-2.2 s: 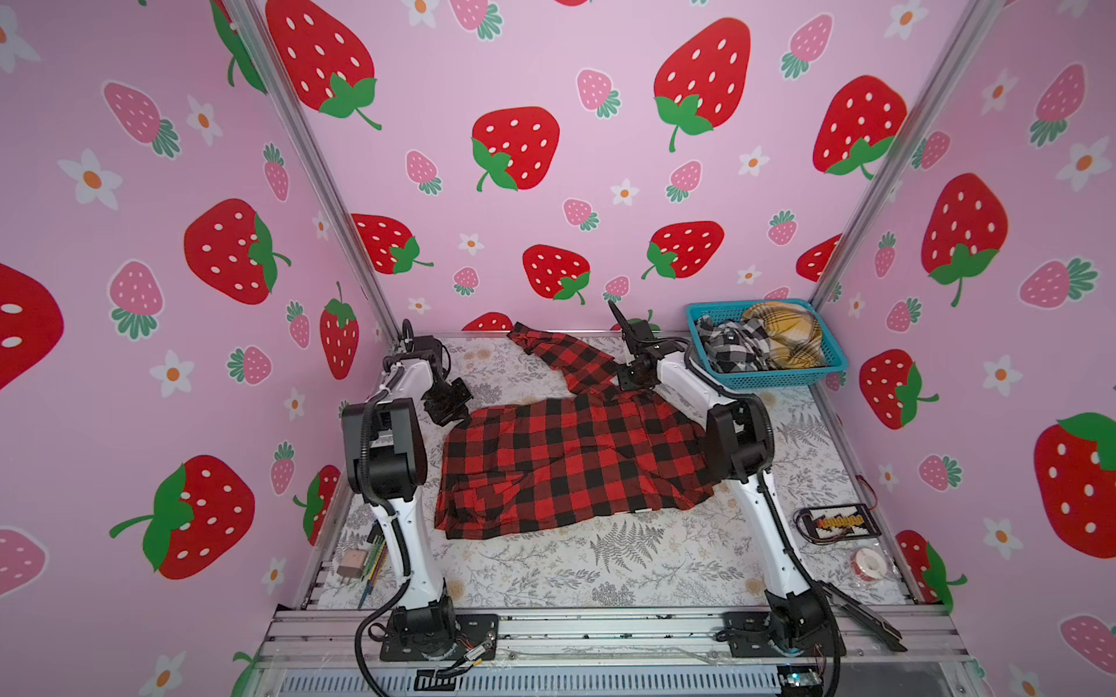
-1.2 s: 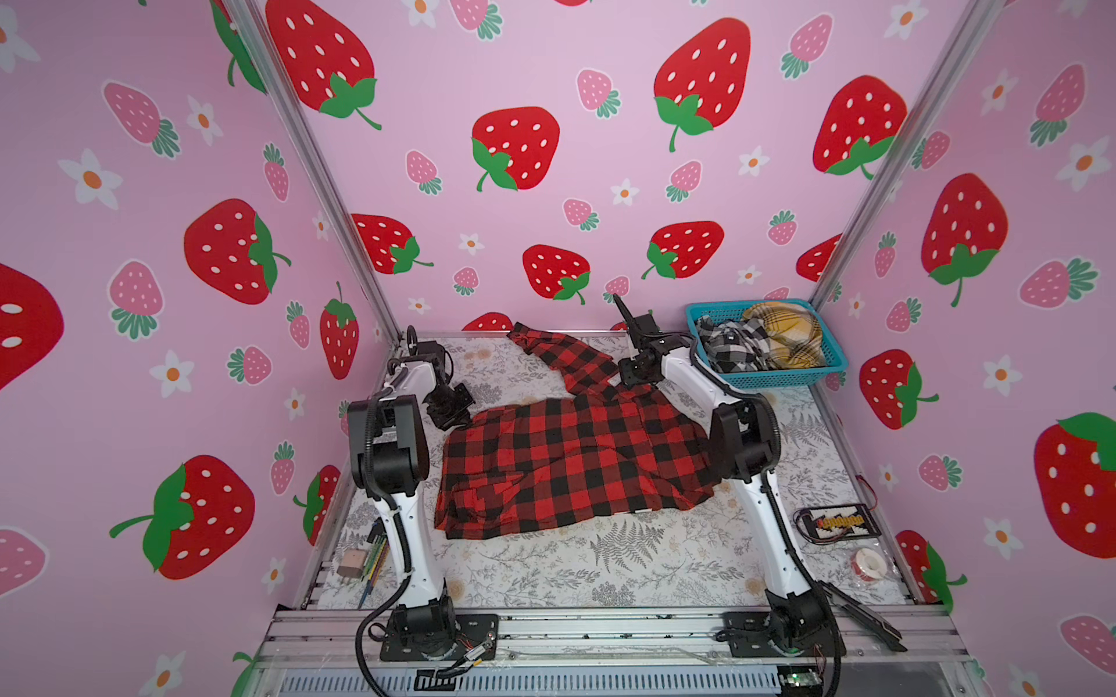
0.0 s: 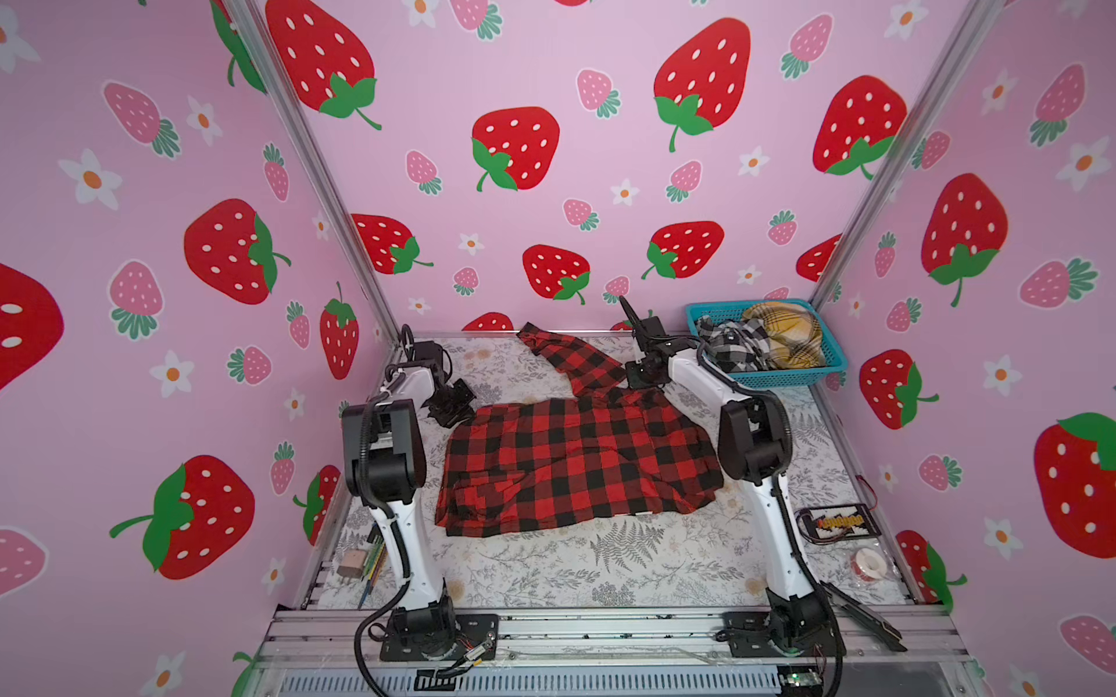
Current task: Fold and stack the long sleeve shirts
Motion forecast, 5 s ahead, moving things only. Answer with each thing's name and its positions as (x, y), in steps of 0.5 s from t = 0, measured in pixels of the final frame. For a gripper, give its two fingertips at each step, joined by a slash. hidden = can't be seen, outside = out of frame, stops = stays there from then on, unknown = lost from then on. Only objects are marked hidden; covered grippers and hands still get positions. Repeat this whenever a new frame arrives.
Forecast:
red and black plaid shirt: (581, 451) (584, 460) (586, 465) (586, 465) (586, 465) (586, 465) (586, 465) (589, 467) (587, 472) stops
robot's left gripper: (474, 412)/(474, 412) (463, 419)/(463, 419) (469, 464)/(469, 464) (464, 446)/(464, 446) (457, 475)/(468, 459) (488, 432)/(488, 432) (495, 479)/(495, 479) (493, 479)/(493, 479) (490, 454)/(499, 446) (518, 451)/(532, 440) (617, 397)/(635, 399)
robot's right gripper: (637, 378)/(637, 378) (657, 393)/(658, 393) (667, 437)/(667, 437) (666, 436)/(667, 436) (659, 429)/(678, 432) (625, 354)/(652, 354) (613, 371)/(639, 369) (625, 375)/(626, 374) (612, 368)/(612, 368) (612, 469)/(618, 467) (685, 454)/(698, 459)

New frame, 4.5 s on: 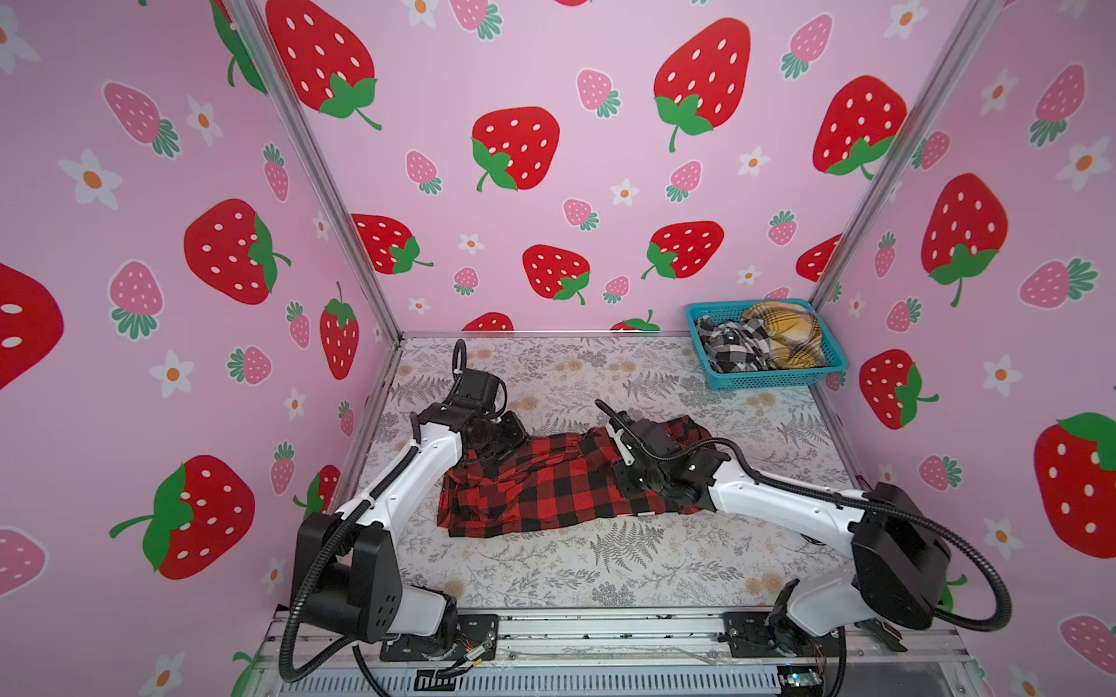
robot's left gripper: (518, 451)/(532, 440) (617, 397)/(635, 399) (638, 437)/(653, 444) (639, 453)/(646, 457) (640, 452)/(640, 452) (637, 441)/(637, 441) (618, 413)/(618, 413) (516, 397)/(516, 396) (480, 434)/(480, 434) (476, 441)/(476, 441) (475, 452)/(475, 452)
robot's right gripper: (612, 469)/(618, 467) (685, 454)/(698, 459) (693, 446)/(699, 451) (695, 448)/(701, 452) (699, 447)/(704, 451) (697, 444)/(704, 449) (680, 429)/(694, 440) (684, 442)/(687, 444) (684, 443)/(689, 446) (662, 414)/(685, 420) (649, 433)/(666, 434)

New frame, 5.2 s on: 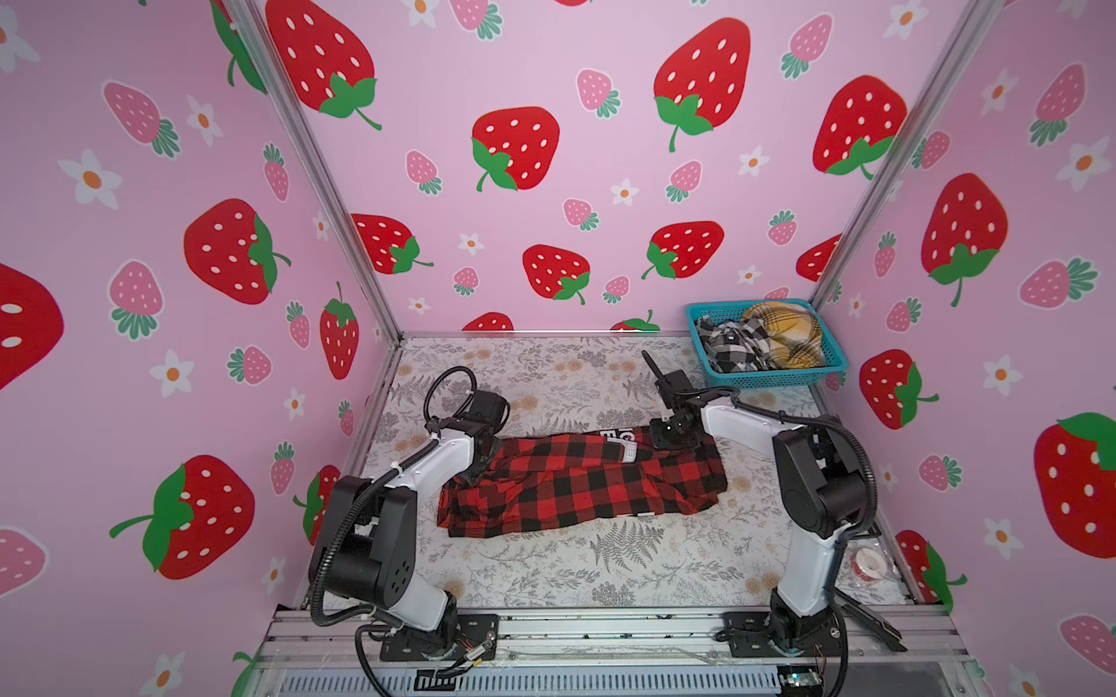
red and black plaid shirt: (581, 479) (581, 479) (572, 473) (563, 468) (586, 475) (604, 477) (603, 440) stops
robot's left gripper: (475, 460)/(475, 460) (465, 473)/(482, 454) (502, 439)/(503, 438) (509, 461)/(509, 461) (558, 492)/(573, 484) (566, 504)/(569, 502) (574, 477)/(578, 474) (533, 493)/(543, 483) (538, 486)/(544, 478) (540, 489)/(546, 482) (542, 493)/(548, 486)
robot's right gripper: (653, 442)/(669, 443) (655, 439)/(673, 439) (652, 448)/(668, 447) (650, 482)/(660, 484) (645, 401)/(660, 404) (636, 481)/(647, 482) (622, 422)/(631, 423) (599, 450)/(620, 449) (578, 487)/(597, 486) (584, 494)/(590, 494) (588, 488)/(589, 488)

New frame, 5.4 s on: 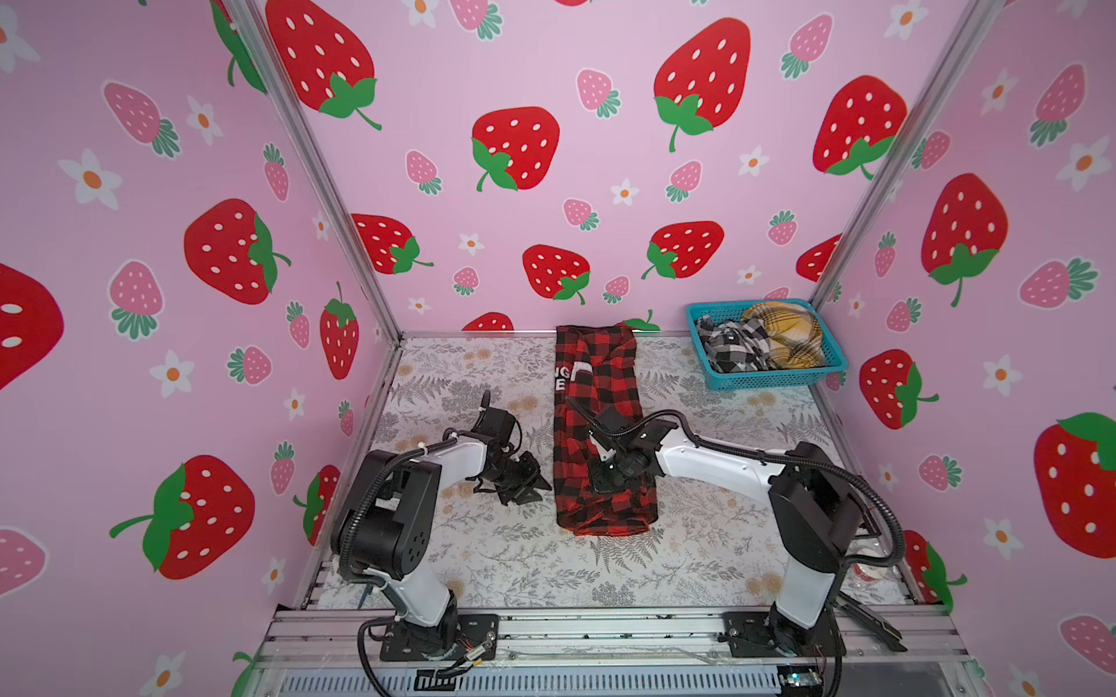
red and black plaid shirt: (600, 434) (603, 437) (603, 437) (603, 437) (602, 436) (602, 436) (602, 437) (602, 437) (601, 441) (599, 448) (598, 464)
robot's left gripper: (543, 496)/(551, 487) (544, 503)/(559, 488) (552, 511)/(565, 498) (563, 516)/(575, 504) (572, 512)/(580, 504) (577, 508)/(579, 506) (576, 507)/(576, 507) (574, 507)/(574, 507) (574, 511)/(574, 511) (571, 525)/(571, 525) (571, 539)/(571, 539)
robot's right gripper: (596, 488)/(596, 488) (596, 496)/(615, 495) (656, 498)/(673, 502) (649, 509)/(662, 514) (647, 509)/(653, 511) (646, 508)/(647, 509) (644, 509)/(644, 509) (645, 511)/(645, 511) (642, 514)/(642, 514) (646, 528)/(646, 528) (648, 541)/(648, 542)

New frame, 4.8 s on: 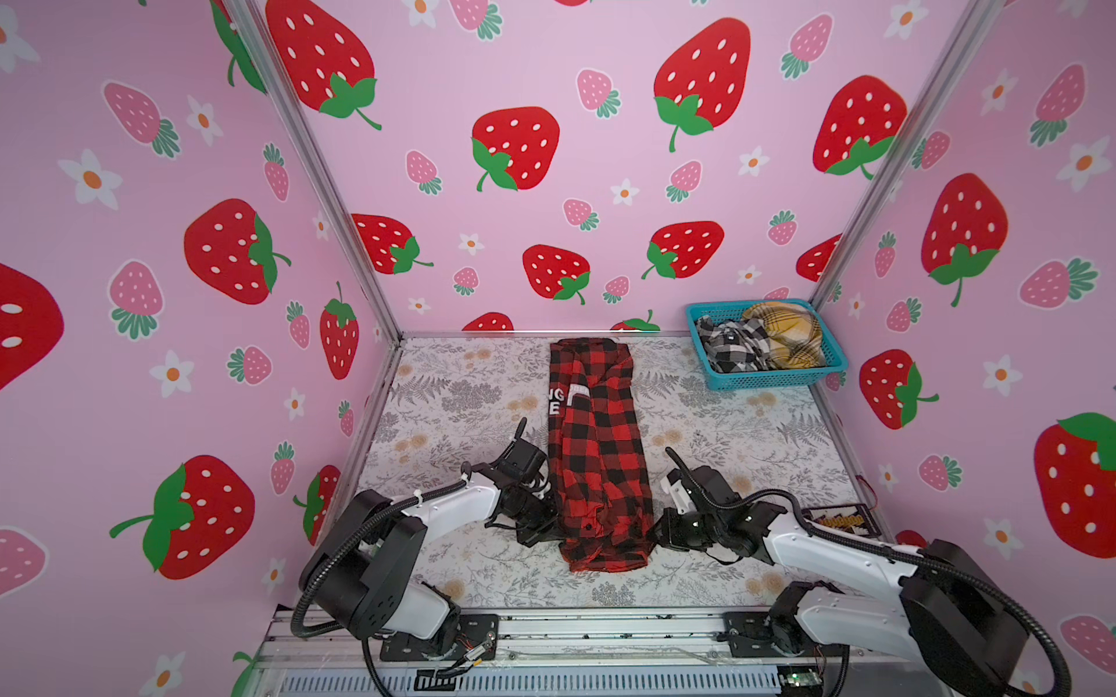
red and black plaid shirt: (598, 458) (598, 467) (597, 469) (595, 447) (593, 420) stops
robot's left gripper: (570, 534)/(570, 534) (570, 544)/(570, 544) (572, 549)/(572, 549) (561, 433)/(567, 425) (536, 385)/(552, 368) (559, 435)/(565, 430) (563, 416)/(569, 411) (574, 408)/(584, 403) (563, 417)/(575, 411) (562, 400)/(571, 395) (549, 406)/(562, 398)
robot's right gripper: (647, 537)/(648, 537) (648, 547)/(649, 547) (648, 544)/(649, 544) (629, 412)/(630, 413) (625, 397)/(641, 405) (610, 403)/(628, 407) (603, 401)/(608, 402) (625, 400)/(626, 400) (623, 404)/(638, 407) (619, 428)/(627, 429) (629, 452)/(635, 453)

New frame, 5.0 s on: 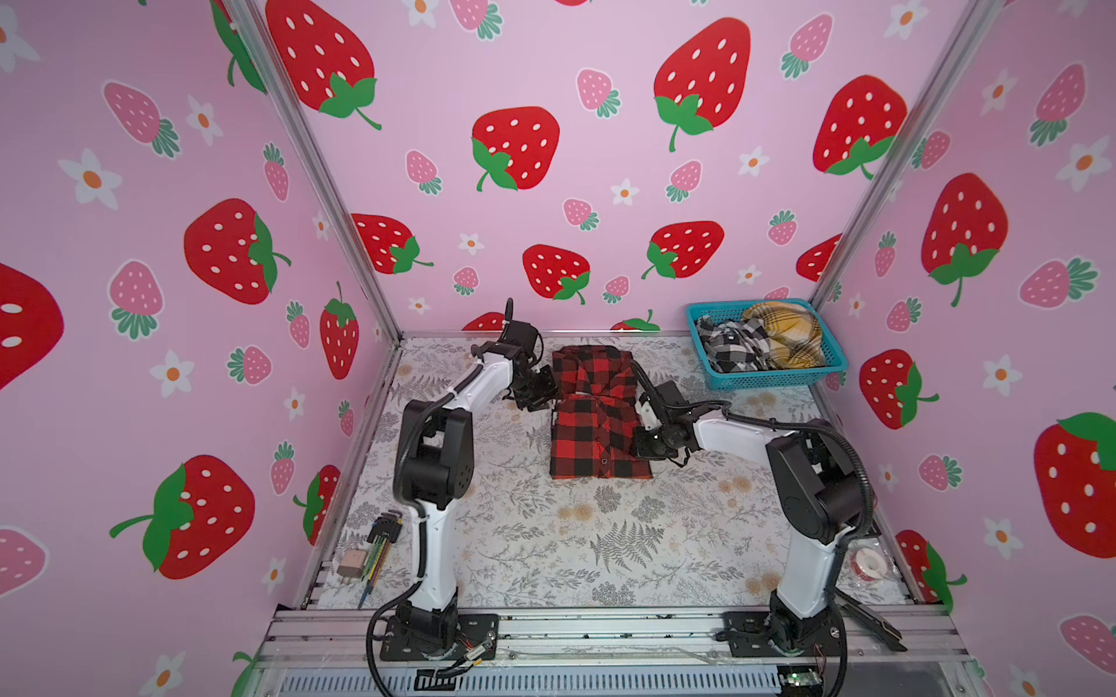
red and black plaid shirt: (596, 415) (593, 436) (591, 457) (588, 477) stops
robot's left gripper: (552, 404)/(564, 396) (575, 415)/(581, 411) (572, 433)/(576, 430) (547, 480)/(555, 475) (584, 471)/(590, 467) (585, 470)/(593, 464) (592, 486)/(596, 484) (596, 526)/(596, 526) (582, 513)/(587, 511) (568, 531)/(570, 530) (564, 505)/(567, 503)
robot's right gripper: (629, 452)/(635, 453) (599, 410)/(604, 411) (596, 441)/(599, 441) (590, 495)/(600, 495) (619, 481)/(628, 483) (630, 466)/(635, 467) (623, 480)/(629, 481) (627, 525)/(632, 525) (625, 510)/(631, 511) (605, 523)/(610, 524) (598, 511)/(603, 512)

